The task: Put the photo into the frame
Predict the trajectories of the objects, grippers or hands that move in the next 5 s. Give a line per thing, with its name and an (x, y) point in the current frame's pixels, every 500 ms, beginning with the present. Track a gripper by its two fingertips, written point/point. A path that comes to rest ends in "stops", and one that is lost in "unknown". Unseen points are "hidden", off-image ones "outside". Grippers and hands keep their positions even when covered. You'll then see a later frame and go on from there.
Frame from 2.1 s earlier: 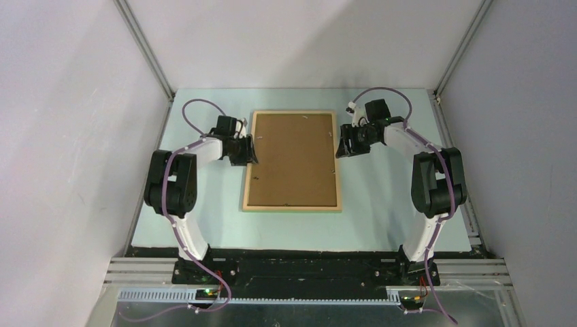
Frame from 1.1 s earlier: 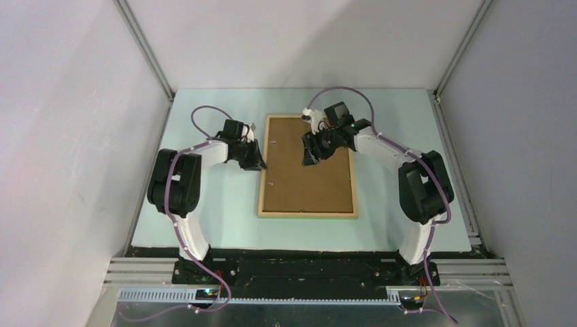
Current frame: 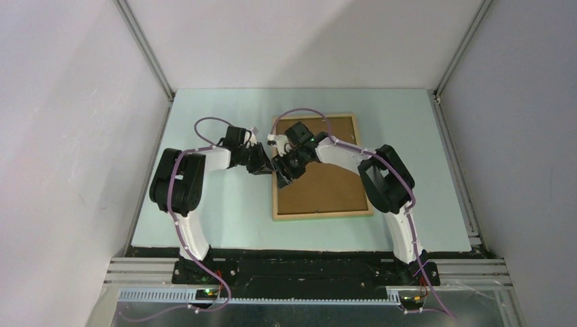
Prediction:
robot's right gripper: (279, 188)/(286, 182) (275, 193)/(282, 188) (274, 194)/(281, 189) (278, 193)/(285, 188) (281, 190)/(288, 185) (277, 192)/(284, 187) (274, 193)/(280, 188) (272, 193)/(279, 189) (272, 193)/(280, 188) (288, 170)/(298, 163) (330, 141)/(342, 137)

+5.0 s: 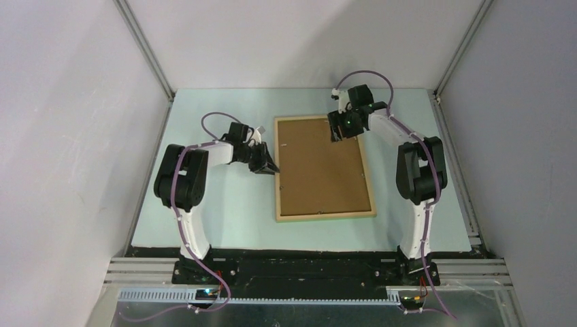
robot's left gripper: (277, 173)/(279, 172) (277, 173)/(279, 172) (277, 173)/(279, 172) (277, 173)/(279, 172) (277, 173)/(279, 172) (277, 173)/(279, 172) (277, 173)/(279, 173) (277, 173)/(279, 172) (267, 167)/(282, 164) (269, 155)/(284, 150) (272, 149)/(285, 144)
robot's right gripper: (332, 141)/(345, 136) (351, 139)/(364, 135) (354, 138)/(365, 135) (357, 138)/(362, 137) (357, 138)/(361, 137) (356, 138)/(362, 136) (355, 148)/(366, 144) (361, 147)/(364, 147) stops

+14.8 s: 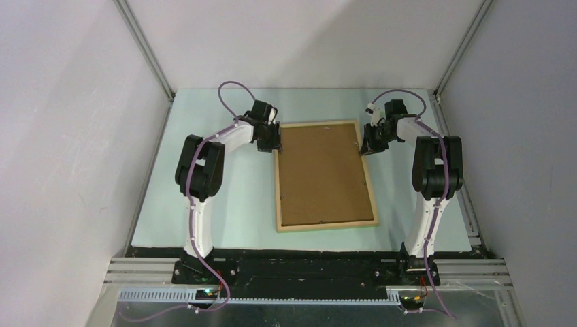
robot's left gripper: (272, 151)/(282, 150) (276, 151)/(280, 150) (275, 151)/(281, 150) (273, 152)/(283, 151) (271, 155)/(282, 153) (269, 154)/(282, 153) (266, 151)/(279, 149) (265, 153)/(278, 151) (265, 152)/(277, 150) (264, 155)/(277, 153) (259, 153)/(272, 151)
robot's right gripper: (361, 154)/(364, 154) (361, 154)/(364, 154) (361, 154)/(364, 154) (359, 156)/(368, 156) (360, 152)/(368, 152) (361, 156)/(370, 156) (358, 145)/(366, 144) (356, 147)/(363, 146) (357, 146)/(361, 145) (356, 143)/(360, 143) (354, 153)/(367, 151)

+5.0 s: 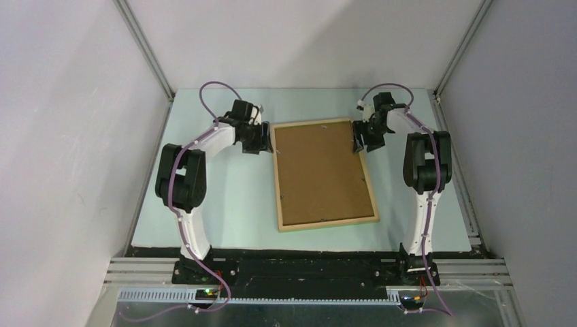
wooden picture frame: (322, 174) (322, 174) (322, 173) (322, 171) (321, 178) (314, 187) (312, 189) stops
robot's left gripper: (259, 152)/(272, 151) (256, 154)/(269, 153) (238, 155)/(256, 157) (227, 160)/(249, 165) (230, 157)/(252, 163) (239, 154)/(259, 159) (252, 160)/(269, 164) (254, 162)/(266, 165) (255, 161)/(263, 163) stops
robot's right gripper: (354, 152)/(367, 151) (362, 164)/(364, 164) (362, 155)/(363, 154) (356, 147)/(357, 146) (346, 146)/(346, 144) (329, 149)/(329, 147) (319, 149)/(319, 147) stops

